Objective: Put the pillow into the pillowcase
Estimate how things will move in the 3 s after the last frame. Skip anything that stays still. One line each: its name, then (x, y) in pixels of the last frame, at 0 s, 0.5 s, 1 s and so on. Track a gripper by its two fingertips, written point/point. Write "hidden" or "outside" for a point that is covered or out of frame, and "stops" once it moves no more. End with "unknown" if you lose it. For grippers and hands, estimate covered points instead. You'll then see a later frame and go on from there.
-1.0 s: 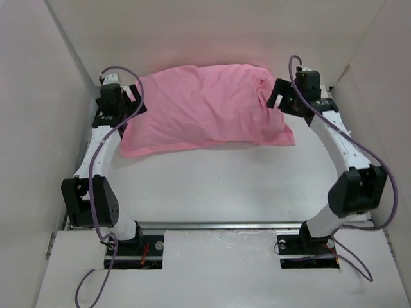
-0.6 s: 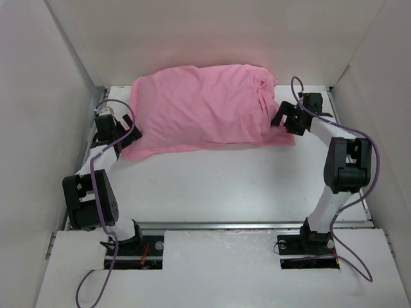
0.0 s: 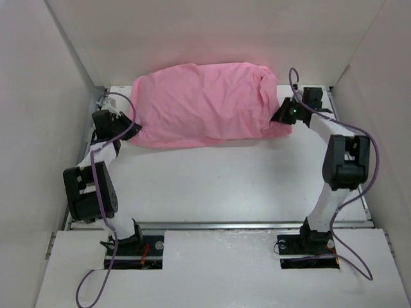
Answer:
pink pillow in satin pillowcase: (205, 106) (279, 149) (281, 152) (264, 148) (267, 153) (193, 167) (183, 164)
robot's left gripper: (139, 126)/(140, 126) (54, 63)/(55, 62) (113, 85)/(115, 84) (126, 89)/(148, 83) (161, 112)/(182, 110) (150, 109)/(173, 105) (132, 108)/(157, 101)
robot's right gripper: (271, 119)/(271, 119) (373, 62)/(373, 62) (270, 64)/(282, 66) (276, 63)/(298, 69) (276, 139)/(295, 149) (194, 125)/(211, 128) (250, 82)/(270, 89)

